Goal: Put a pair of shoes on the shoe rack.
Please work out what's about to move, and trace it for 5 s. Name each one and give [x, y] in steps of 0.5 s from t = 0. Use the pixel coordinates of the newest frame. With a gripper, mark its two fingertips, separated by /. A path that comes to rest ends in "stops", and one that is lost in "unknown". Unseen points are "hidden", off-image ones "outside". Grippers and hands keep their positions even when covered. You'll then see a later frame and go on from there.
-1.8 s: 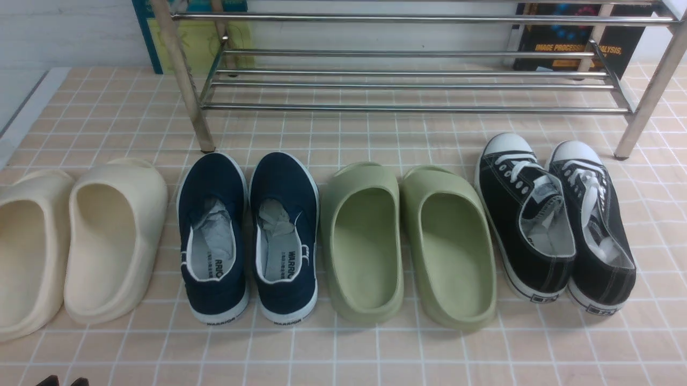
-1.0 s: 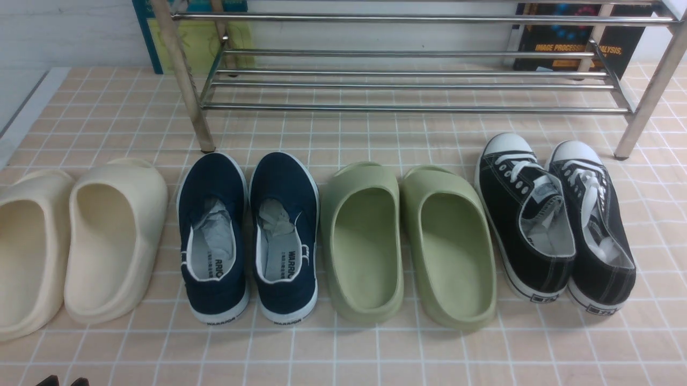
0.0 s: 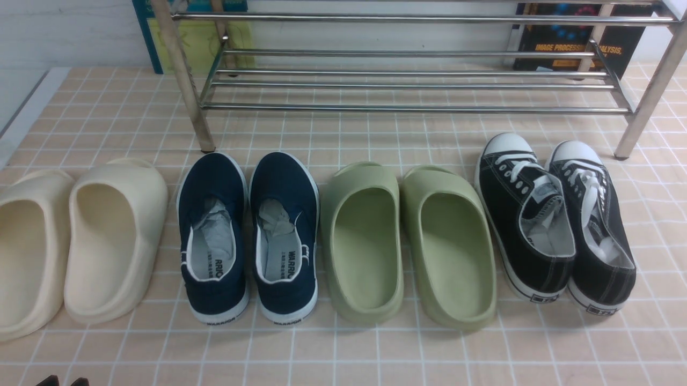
black canvas sneaker: [526, 216] [526, 216] [526, 216] [526, 216] [531, 214] [532, 182] [519, 111] [507, 75] [508, 78] stops
robot's right gripper: outside outside outside [559, 236]/[579, 230] [506, 250]/[522, 244] [541, 188]/[542, 188] [520, 130]/[521, 130] [501, 92]/[502, 92] [493, 93]/[496, 92] [488, 86]/[522, 79] [567, 92]/[607, 82]

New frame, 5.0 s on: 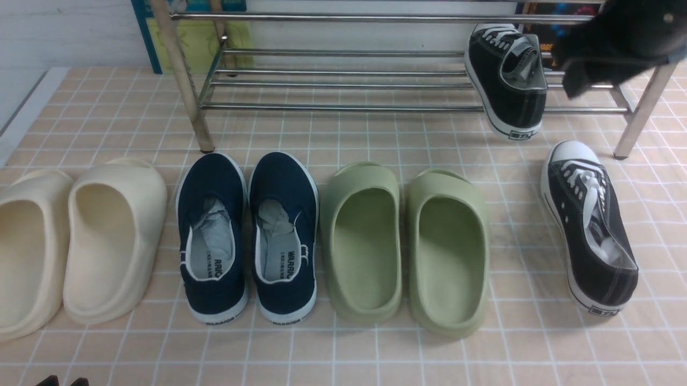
black canvas sneaker: [591, 228] [593, 228] [610, 201] [630, 138] [606, 98] [580, 86] stops
robot's right gripper: [567, 92]/[607, 82] [572, 257]/[603, 248] [614, 249]/[615, 249] [617, 147]/[618, 147] [592, 108]/[593, 108] [565, 104]/[566, 103] [556, 97]/[583, 85] [632, 67]/[654, 60] [627, 169]/[627, 169] [611, 126]/[611, 126] outside

